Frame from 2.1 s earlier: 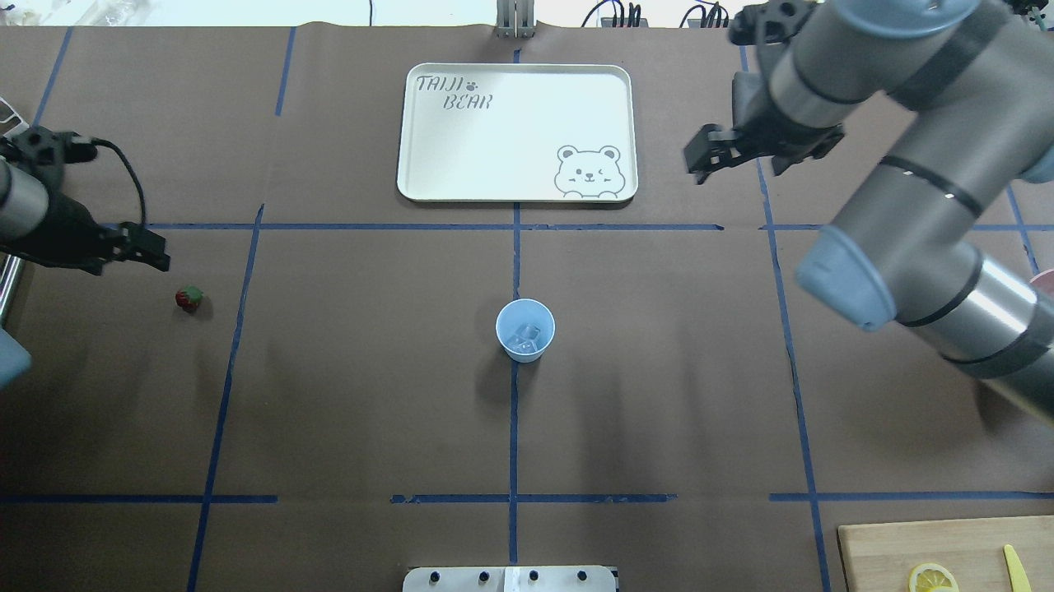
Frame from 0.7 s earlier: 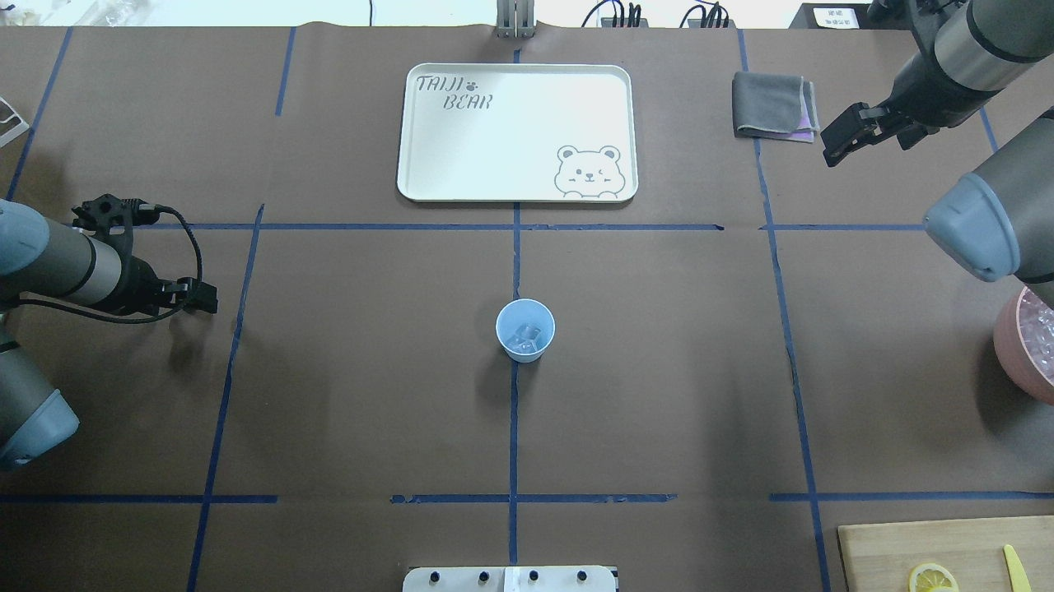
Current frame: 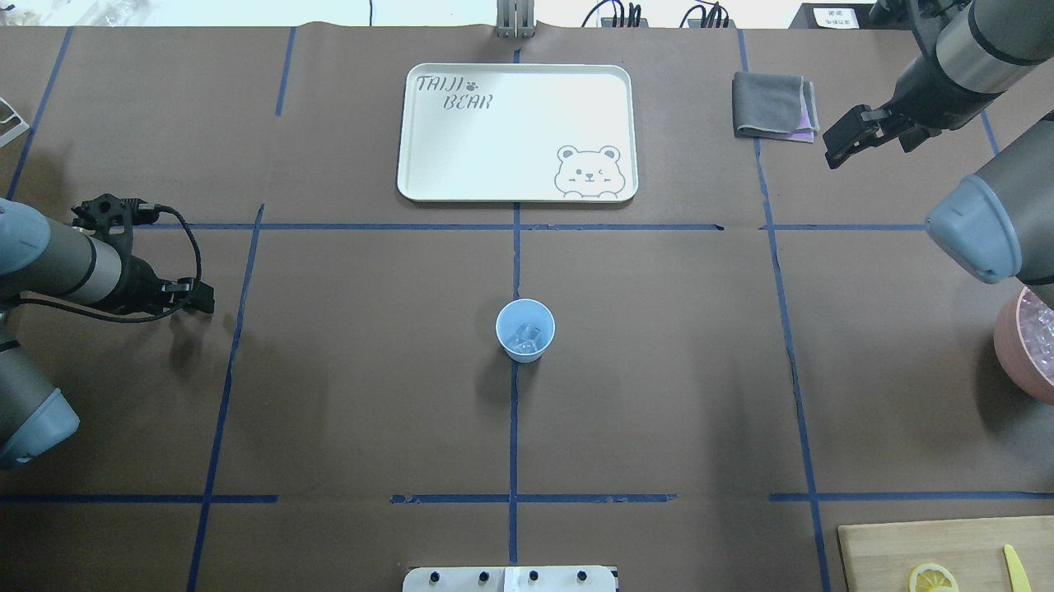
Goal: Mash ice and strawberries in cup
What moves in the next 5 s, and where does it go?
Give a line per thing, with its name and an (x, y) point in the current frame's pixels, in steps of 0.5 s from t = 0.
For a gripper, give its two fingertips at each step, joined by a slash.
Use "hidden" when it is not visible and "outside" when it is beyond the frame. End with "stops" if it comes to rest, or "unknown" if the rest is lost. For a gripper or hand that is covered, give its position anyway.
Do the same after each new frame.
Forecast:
red strawberry: (189, 299) (189, 299) (189, 299) (189, 299) (189, 299) (186, 291) (192, 263) (260, 231) (378, 261) hidden hidden
robot's left gripper: (166, 309)/(213, 308) (168, 306)/(213, 305) (168, 302)/(212, 300) (170, 301)/(211, 300) (174, 301)/(208, 300) (180, 296)/(200, 296) (171, 271)/(192, 269) (252, 226)/(276, 224) (375, 266)/(399, 263) (465, 296)/(490, 295) (498, 307)/(523, 305)
robot's right gripper: (831, 162)/(900, 146) (833, 164)/(901, 149) (833, 165)/(902, 149) (833, 165)/(902, 149) (833, 165)/(902, 150) (833, 166)/(902, 150) (842, 172)/(911, 157) (899, 174)/(968, 157) (953, 171)/(1021, 155) (960, 176)/(1028, 160) (971, 184)/(1037, 168)

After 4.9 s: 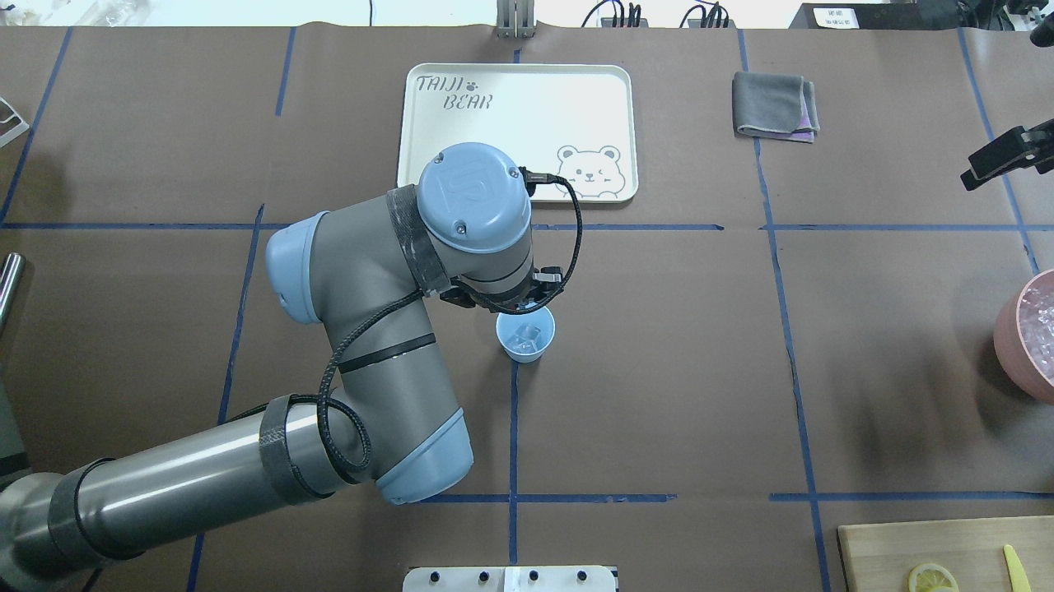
robot's left gripper: (496, 305)/(520, 304) (502, 314)/(526, 314) (504, 326)/(533, 325) (504, 329)/(539, 328) (441, 279)/(492, 278) (305, 223)/(374, 228) (136, 178)/(207, 190) outside/(58, 169) outside/(15, 198) outside outside/(17, 243)
robot's right gripper: (968, 183)/(1036, 167) (974, 186)/(1040, 170) (974, 187)/(1041, 171) (980, 187)/(1047, 172) outside outside outside outside outside stops

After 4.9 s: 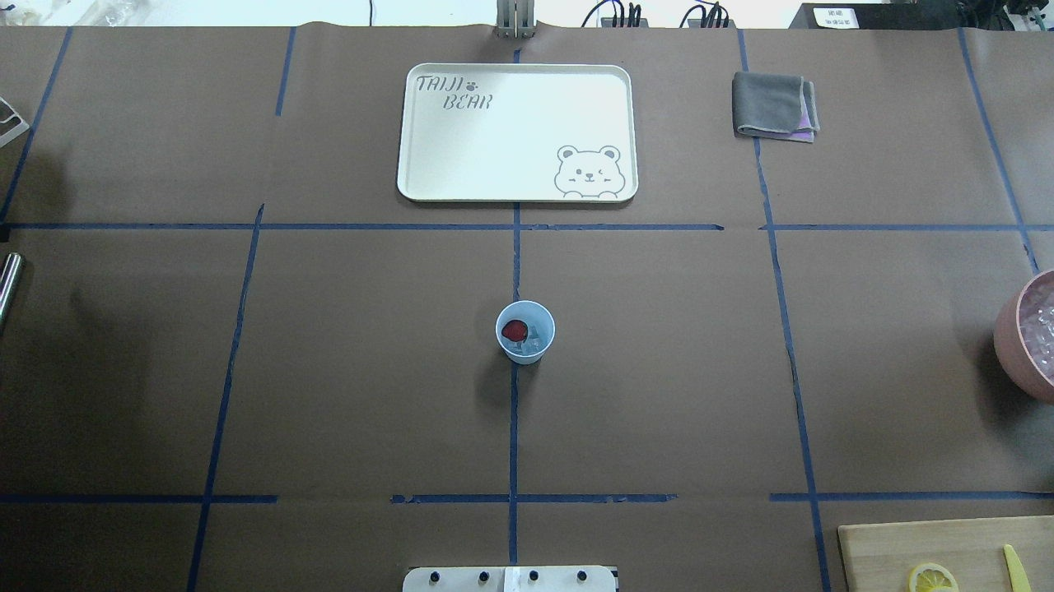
steel muddler with black tip: (5, 294) (5, 294) (5, 294) (5, 294) (5, 294) (5, 294) (5, 294) (5, 294) (5, 294) (10, 289) (47, 242)
robot's left gripper: outside/(8, 238) outside/(31, 264) outside/(29, 281) outside/(33, 285) outside/(32, 286) outside/(30, 287) outside/(28, 289) outside/(24, 292) outside/(22, 292) (6, 286)/(24, 286) (39, 239)/(56, 241)

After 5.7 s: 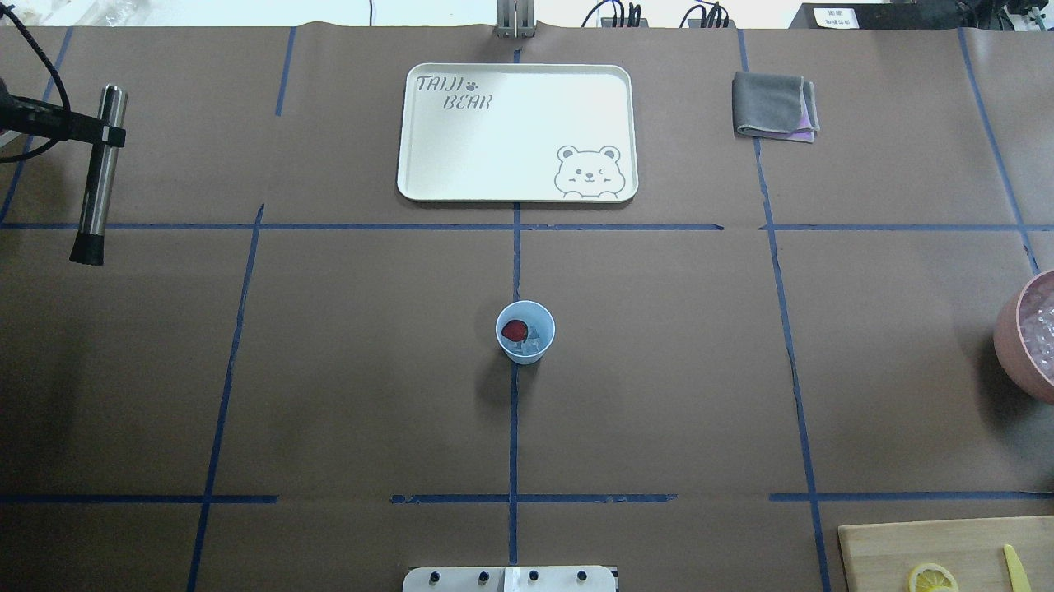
steel muddler with black tip: (100, 176) (199, 169) (297, 161) (421, 183) (469, 201) (488, 232) (502, 254) (507, 269) (513, 274) (522, 274) (516, 281)
robot's left gripper: (110, 133)/(127, 137) (164, 82)/(180, 88) (281, 91)/(296, 98) (428, 146)/(445, 155) (463, 151)/(480, 163) (480, 196)/(496, 207) (493, 217)/(509, 228) (502, 233)/(518, 244) (507, 239)/(523, 250) (517, 239)/(533, 249) (512, 247)/(527, 258)

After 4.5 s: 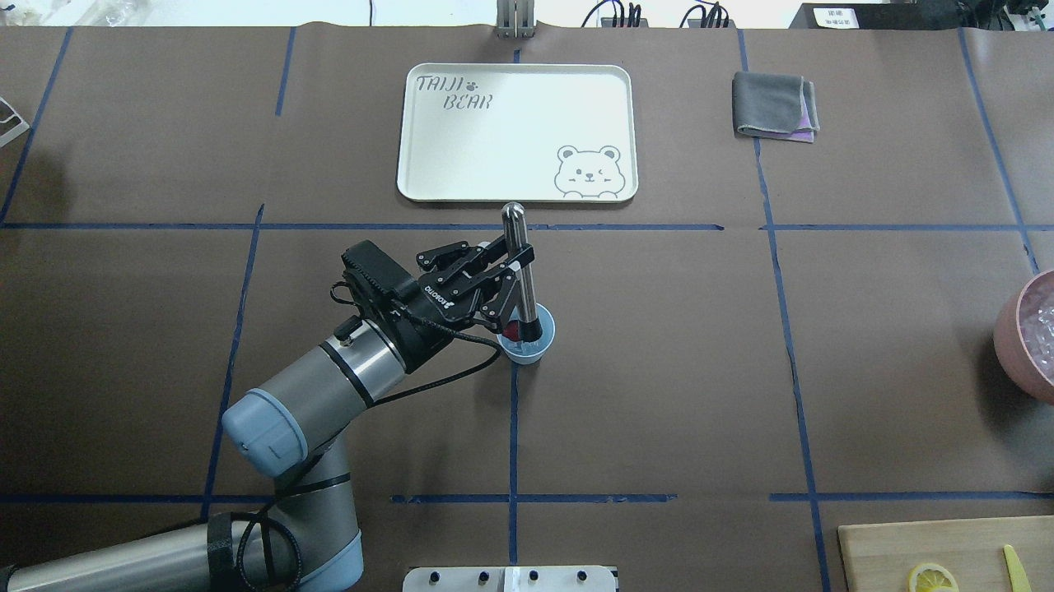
steel muddler with black tip: (522, 273) (516, 280) (522, 275) (529, 269) (480, 233) (402, 183) (317, 141) (210, 174) (116, 226) (43, 266) (6, 284)
robot's left gripper: (517, 239)/(533, 249) (512, 246)/(528, 257) (511, 251)/(527, 262) (523, 239)/(540, 250) (515, 197)/(534, 209) (434, 134)/(453, 141) (315, 95)/(333, 99) (204, 149)/(222, 151) (120, 191)/(138, 190) (51, 233)/(71, 235) (1, 283)/(23, 283)

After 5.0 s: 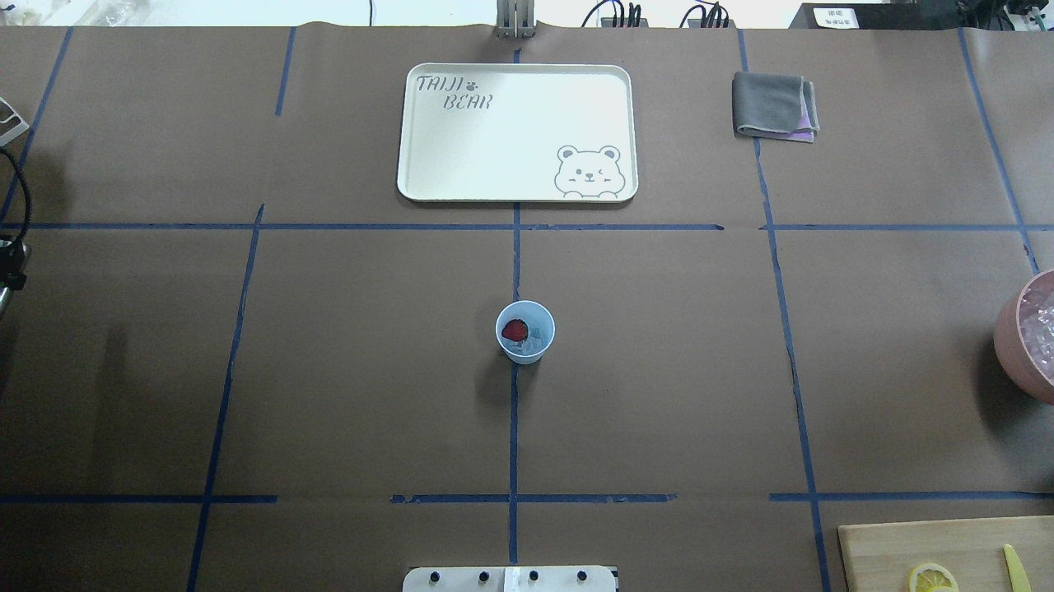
robot's left gripper: (0, 283)/(22, 284) outside/(3, 288) outside/(13, 280) outside/(5, 282) outside outside outside/(2, 285) outside/(5, 269) outside outside outside

